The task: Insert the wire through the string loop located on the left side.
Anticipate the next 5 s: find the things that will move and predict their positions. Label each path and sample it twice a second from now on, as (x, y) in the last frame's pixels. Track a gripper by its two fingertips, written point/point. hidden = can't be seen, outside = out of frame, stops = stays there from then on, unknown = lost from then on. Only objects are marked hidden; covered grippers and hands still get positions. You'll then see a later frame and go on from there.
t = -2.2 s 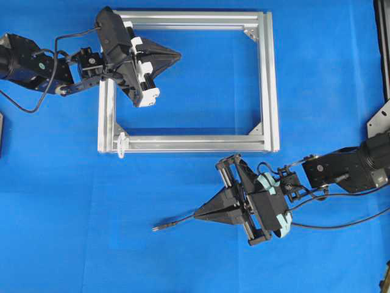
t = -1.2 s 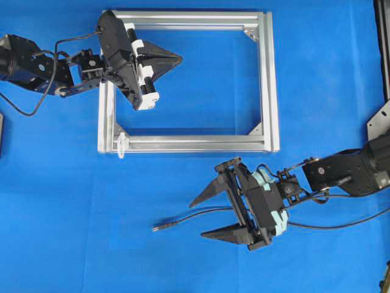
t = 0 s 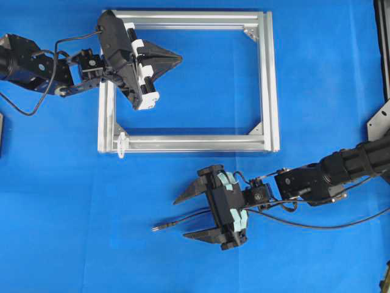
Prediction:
black wire with plug: (271, 218) (271, 218) (271, 218) (271, 215) (271, 214) (271, 214) (271, 214) (272, 210) (274, 185) (268, 182) (263, 180)
robot's right gripper: (184, 239)/(176, 206) (181, 223)/(181, 222) (182, 222)/(182, 221) (184, 221)/(183, 220) (184, 221)/(184, 220) (184, 221)/(184, 220) (184, 221)/(184, 220) (184, 217)/(184, 216) (190, 170)/(190, 169) (193, 142)/(193, 141) (181, 142)/(181, 141)

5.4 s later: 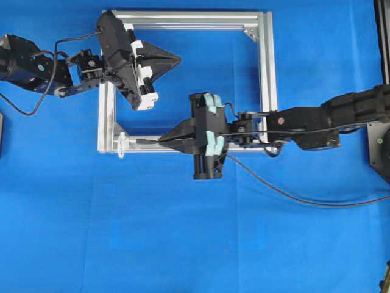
black wire with plug: (258, 178) (255, 181) (255, 181) (255, 181) (254, 181) (248, 181) (240, 180) stops
robot's left gripper: (180, 59)/(181, 62) (180, 59)/(181, 62) (180, 59)/(181, 62) (180, 59)/(181, 62) (180, 59)/(181, 62) (180, 59)/(181, 62) (180, 60)/(181, 62) (174, 60)/(175, 63) (121, 61)/(122, 63) (95, 70)/(96, 72) (100, 114)/(101, 117)
robot's right gripper: (160, 143)/(160, 142) (153, 144)/(153, 143) (153, 145)/(153, 144) (153, 145)/(153, 144) (152, 145)/(152, 144) (138, 146)/(138, 145) (124, 147)/(124, 146) stops

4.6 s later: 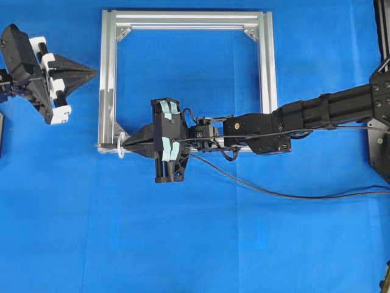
robot's left gripper: (95, 72)/(95, 75) (100, 129)/(100, 131) (103, 144)/(102, 147) (103, 138)/(101, 154) (106, 127)/(102, 167) (116, 133)/(112, 170) (116, 133)/(112, 170) (115, 148)/(114, 154) (115, 145)/(114, 151) (115, 145)/(115, 150) (108, 144)/(108, 149)
robot's right gripper: (124, 148)/(124, 147) (124, 148)/(124, 147) (124, 148)/(124, 147) (124, 147)/(124, 146) (124, 147)/(124, 146) (124, 148)/(124, 147) (124, 147)/(124, 147) (124, 149)/(124, 148) (124, 148)/(124, 147) (124, 161)/(125, 133) (123, 166)/(125, 127)

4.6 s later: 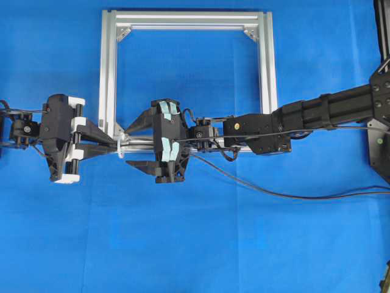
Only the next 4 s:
black wire with plug: (239, 181) (233, 179) (221, 183) (212, 184) (207, 179) (205, 175) (207, 176) (209, 176) (210, 176)
robot's left gripper: (115, 144)/(115, 150) (103, 143)/(103, 148) (77, 139)/(77, 145) (41, 132)/(40, 139) (32, 130)/(30, 137) (35, 129)/(33, 139) (39, 113)/(29, 156) stops
robot's right gripper: (124, 166)/(125, 129) (124, 166)/(125, 127) (124, 167)/(126, 127) (124, 166)/(126, 127) (124, 165)/(126, 125) (124, 164)/(126, 125) (124, 164)/(126, 125) (122, 157)/(124, 114) (122, 150)/(124, 103)

